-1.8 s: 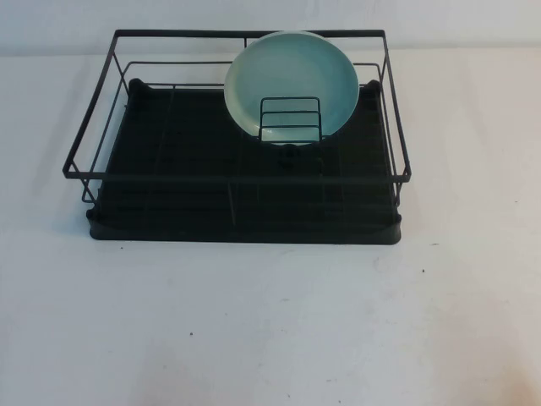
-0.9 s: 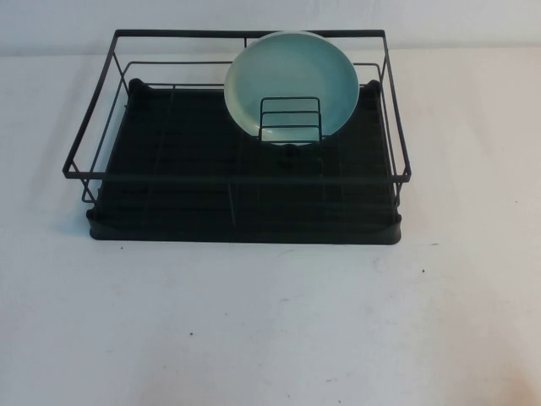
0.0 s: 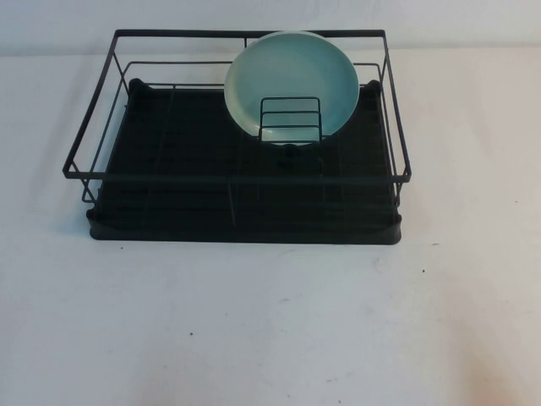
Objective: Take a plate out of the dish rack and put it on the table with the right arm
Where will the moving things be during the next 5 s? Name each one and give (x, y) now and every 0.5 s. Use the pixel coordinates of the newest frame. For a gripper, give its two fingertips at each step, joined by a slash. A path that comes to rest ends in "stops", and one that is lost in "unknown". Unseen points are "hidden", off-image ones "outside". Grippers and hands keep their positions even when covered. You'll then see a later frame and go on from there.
light teal plate: (292, 88) (292, 88) (292, 88) (292, 88) (292, 88) (292, 88) (292, 88) (289, 88) (282, 73) (307, 61) (313, 53)
robot's right gripper: outside outside (497, 65)/(497, 65) (372, 41)/(372, 41) (353, 49)/(369, 38) (334, 66)/(353, 50) (337, 72)/(353, 57) (341, 72)/(347, 66) (346, 71)/(348, 69) (359, 29)/(361, 27) (371, 2)/(371, 1)

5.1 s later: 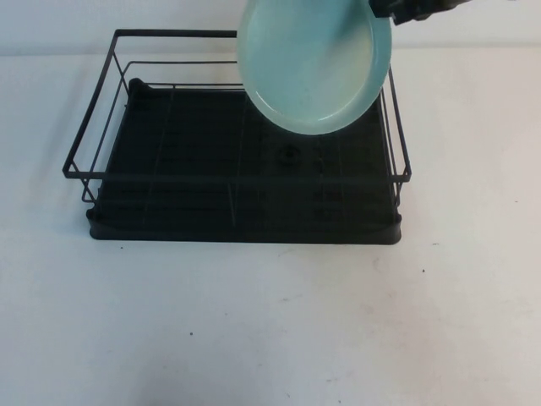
light teal plate: (314, 52) (345, 24) (380, 0) (388, 151) (329, 262) (322, 275) (315, 287) (308, 299) stops
robot's right gripper: (375, 7)/(376, 6) outside outside (491, 131)/(492, 131) (420, 256)/(421, 256) (383, 285)/(384, 285) (383, 288)/(384, 288) (372, 291)/(397, 298) (393, 276)/(399, 276) (493, 348)/(493, 348) outside

